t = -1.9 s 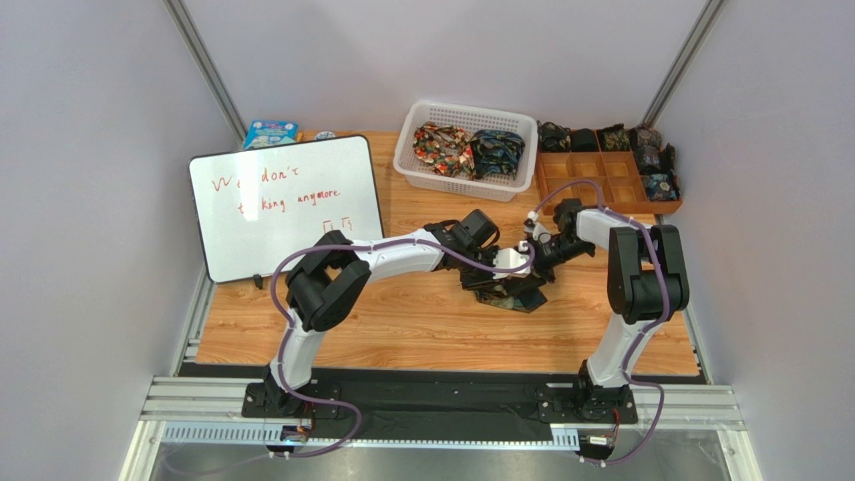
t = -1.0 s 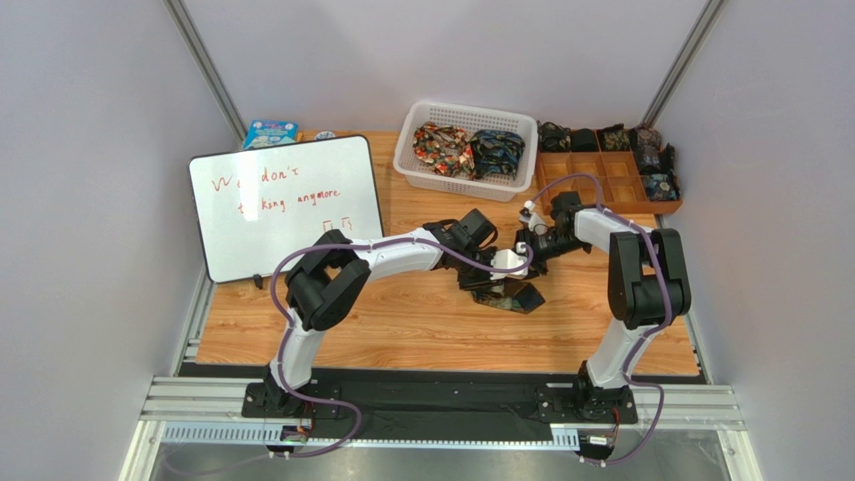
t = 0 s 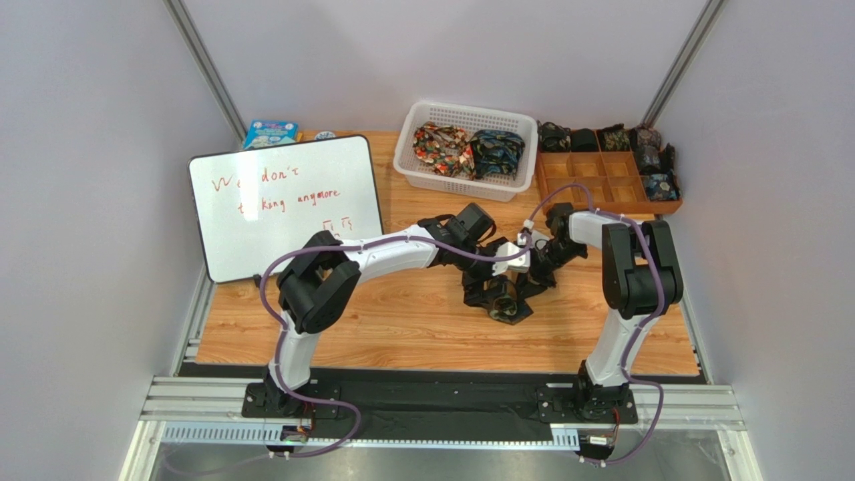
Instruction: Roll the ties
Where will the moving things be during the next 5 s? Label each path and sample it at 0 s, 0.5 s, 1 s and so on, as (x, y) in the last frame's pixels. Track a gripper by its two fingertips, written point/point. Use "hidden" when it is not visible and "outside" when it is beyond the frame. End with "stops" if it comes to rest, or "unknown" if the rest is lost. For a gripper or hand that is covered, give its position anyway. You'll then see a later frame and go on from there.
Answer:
dark green patterned tie: (506, 303) (501, 300) (498, 299) (497, 297) (494, 294) (492, 294) (491, 294) (490, 294) (486, 294) (483, 298) (480, 300)
robot's left gripper: (495, 277)/(493, 308) (493, 291)/(493, 303) (488, 288)/(489, 295) (487, 287)/(488, 294) (485, 285)/(487, 292) (485, 285)/(487, 292) (485, 285)/(487, 292) (484, 286)/(485, 293) (479, 280)/(484, 302) (472, 271)/(476, 303) (477, 284)/(479, 315)
robot's right gripper: (512, 301)/(512, 301) (507, 298)/(507, 298) (520, 276)/(538, 287) (503, 287)/(518, 305) (507, 276)/(523, 297) (499, 276)/(512, 296) (497, 275)/(510, 293) (499, 279)/(502, 283) (500, 281)/(500, 281) (497, 286)/(497, 286) (492, 287)/(493, 287)

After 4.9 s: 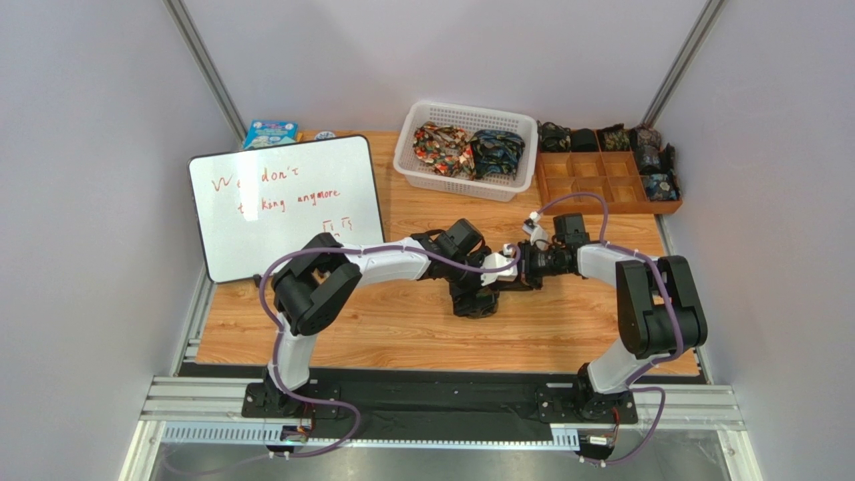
dark green patterned tie: (480, 301) (480, 297) (521, 250) (592, 175) (617, 147) (623, 152) (625, 157) stops
robot's left gripper: (476, 284)/(479, 316) (478, 291)/(478, 299) (465, 248)/(471, 282) (418, 234)/(432, 267) (405, 247)/(421, 275) (403, 252)/(419, 279) (401, 253)/(417, 279) stops
robot's right gripper: (493, 287)/(493, 287) (492, 285)/(492, 285) (519, 250)/(519, 250) (614, 154)/(614, 154) (631, 142)/(631, 142) (637, 149)/(637, 149) (636, 153)/(636, 153) (632, 156)/(632, 156) (634, 155)/(634, 155) (632, 155)/(632, 155) (630, 161)/(630, 160)

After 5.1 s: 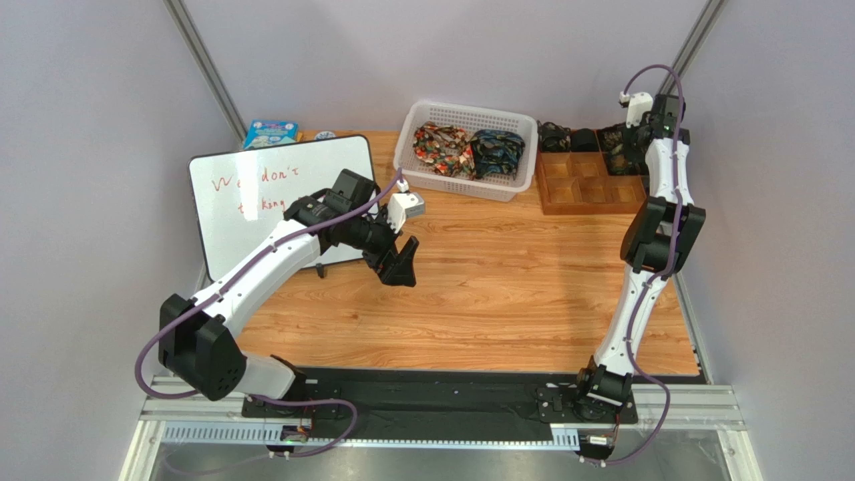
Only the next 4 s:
robot's left gripper: (398, 259)/(415, 283) (398, 260)/(414, 284) (397, 259)/(414, 283) (397, 259)/(413, 282) (396, 260)/(413, 283) (395, 259)/(411, 282) (388, 226)/(409, 249) (370, 213)/(395, 231) (342, 252)/(370, 268)
robot's right gripper: (630, 158)/(630, 158) (629, 159)/(630, 159) (629, 158)/(629, 158) (621, 156)/(628, 154) (617, 153)/(630, 150) (617, 148)/(626, 146) (611, 119)/(647, 115) (596, 169)/(638, 164) (561, 250)/(595, 252)

